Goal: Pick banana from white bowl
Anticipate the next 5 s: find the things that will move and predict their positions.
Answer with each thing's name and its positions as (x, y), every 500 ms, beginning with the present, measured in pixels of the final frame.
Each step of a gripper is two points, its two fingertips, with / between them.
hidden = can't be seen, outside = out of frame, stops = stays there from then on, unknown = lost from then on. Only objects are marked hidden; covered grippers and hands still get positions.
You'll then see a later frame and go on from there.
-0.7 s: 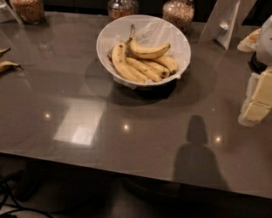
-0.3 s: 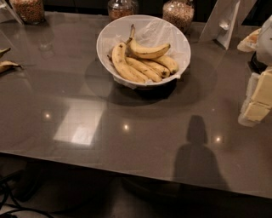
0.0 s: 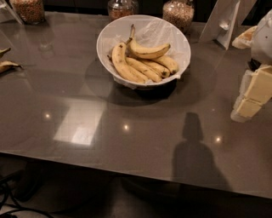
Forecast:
robot gripper: (238, 119)/(234, 44) (210, 102)/(212, 33) (186, 89)/(191, 24) (168, 79)/(174, 17) (158, 74)/(164, 13) (152, 67)/(157, 22) (147, 59)/(150, 32) (145, 63)/(148, 39) (144, 62)/(147, 42) (144, 60)/(147, 44) (147, 57)/(150, 42)

